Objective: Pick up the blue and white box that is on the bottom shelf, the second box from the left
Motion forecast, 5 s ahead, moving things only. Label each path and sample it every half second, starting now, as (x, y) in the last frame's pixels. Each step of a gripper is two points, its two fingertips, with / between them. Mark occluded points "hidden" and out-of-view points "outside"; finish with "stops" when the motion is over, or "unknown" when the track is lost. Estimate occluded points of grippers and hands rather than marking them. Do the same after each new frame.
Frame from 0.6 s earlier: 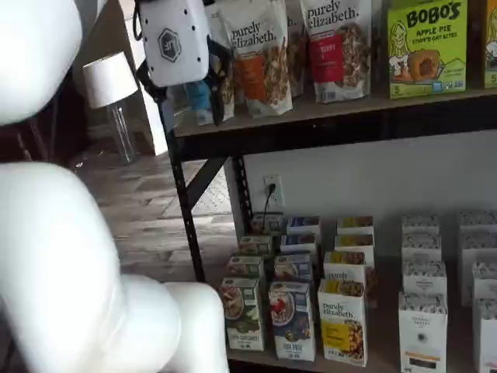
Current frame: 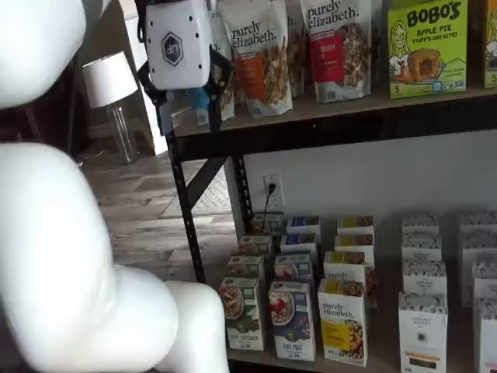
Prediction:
gripper: (167, 128)/(212, 127) (182, 136)/(225, 133) (205, 154)/(246, 150) (217, 180)/(256, 178) (225, 212)/(262, 212) (234, 230)/(268, 230) (237, 241)/(271, 241) (241, 249)/(275, 251) (243, 258)/(276, 260) (245, 264)/(277, 266) (247, 266)/(279, 269)

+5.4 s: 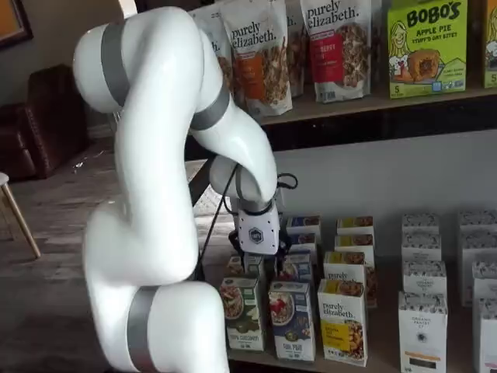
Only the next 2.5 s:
gripper: (248, 267)/(279, 270) (248, 267)/(278, 270) (247, 268)/(277, 271) (252, 274)/(281, 276) (258, 278)/(286, 279) (264, 281)/(291, 281)

